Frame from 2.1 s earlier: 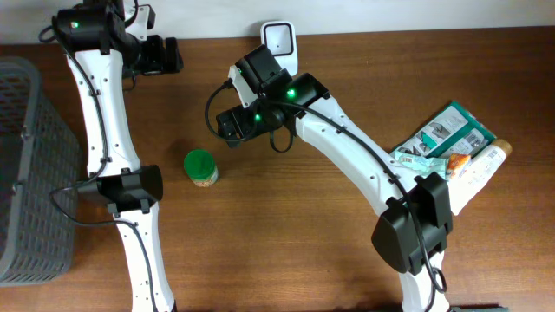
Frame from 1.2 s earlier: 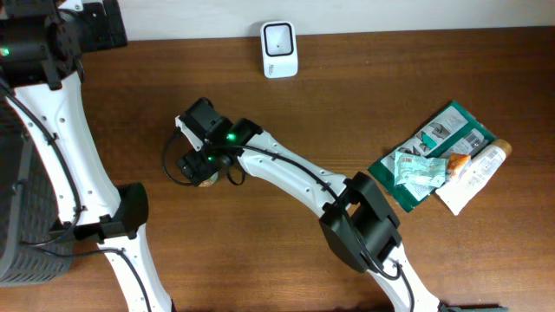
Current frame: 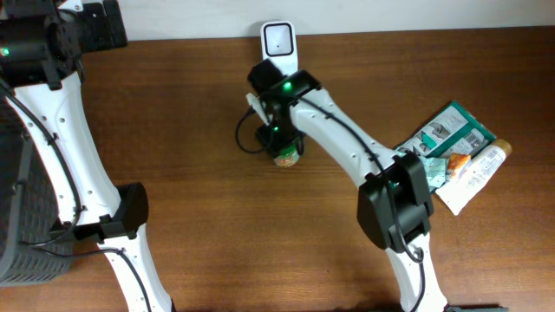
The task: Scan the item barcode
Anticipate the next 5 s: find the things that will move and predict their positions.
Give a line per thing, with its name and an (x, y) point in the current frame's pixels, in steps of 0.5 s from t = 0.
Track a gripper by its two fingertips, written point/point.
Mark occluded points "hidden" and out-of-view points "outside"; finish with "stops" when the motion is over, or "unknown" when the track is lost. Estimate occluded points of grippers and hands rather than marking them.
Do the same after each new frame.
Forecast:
robot's right gripper: (270, 151)/(288, 137) (282, 155)/(305, 135) (268, 124)/(306, 124) (269, 124)/(307, 126) (271, 128)/(309, 131) (273, 130)/(310, 135) (276, 143)/(304, 146) (272, 149)/(296, 140) (275, 155)/(299, 126) (266, 137)/(301, 139) (272, 147)/(302, 150)

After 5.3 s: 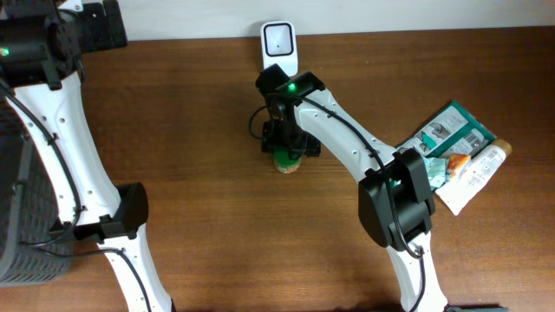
small jar with green lid: (287, 154) (287, 148) (289, 146) (283, 148) (277, 142) (300, 97) (311, 65) (286, 75) (286, 31) (288, 18) (283, 20)
robot's right gripper: (272, 151)/(304, 154) (278, 152)/(299, 151) (282, 154)/(295, 135) (276, 155)/(288, 137) (269, 143)/(284, 137) (287, 87)/(294, 88) (326, 62)/(326, 66) (282, 75)/(297, 66) (283, 40)/(293, 18) (288, 34)/(292, 12) (279, 39)/(283, 17)

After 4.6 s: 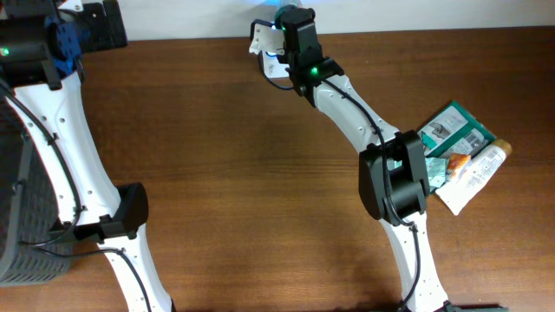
small jar with green lid: (289, 17) (282, 20) (295, 63) (343, 119) (405, 123) stops
robot's right gripper: (287, 34)/(291, 12) (278, 41)/(283, 19) (288, 58)/(307, 38) (326, 131)/(343, 122) (394, 118)/(416, 124) (392, 107)/(435, 116) (412, 116)/(469, 123) (435, 110)/(501, 114) (417, 139)/(472, 140) (402, 171)/(450, 172) (391, 187)/(435, 188)

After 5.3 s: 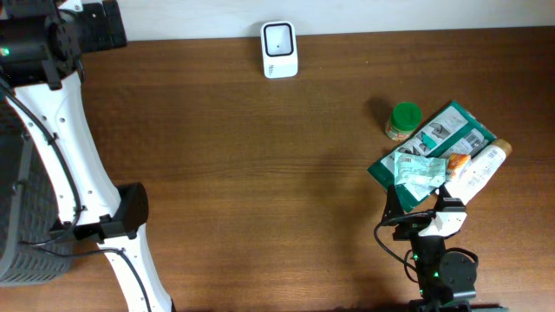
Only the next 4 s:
robot's left gripper: (57, 31)/(114, 22) (56, 31)/(114, 22) (80, 83)/(140, 78) (54, 99)/(123, 88) (102, 182)/(157, 173) (134, 195)/(183, 197) stops

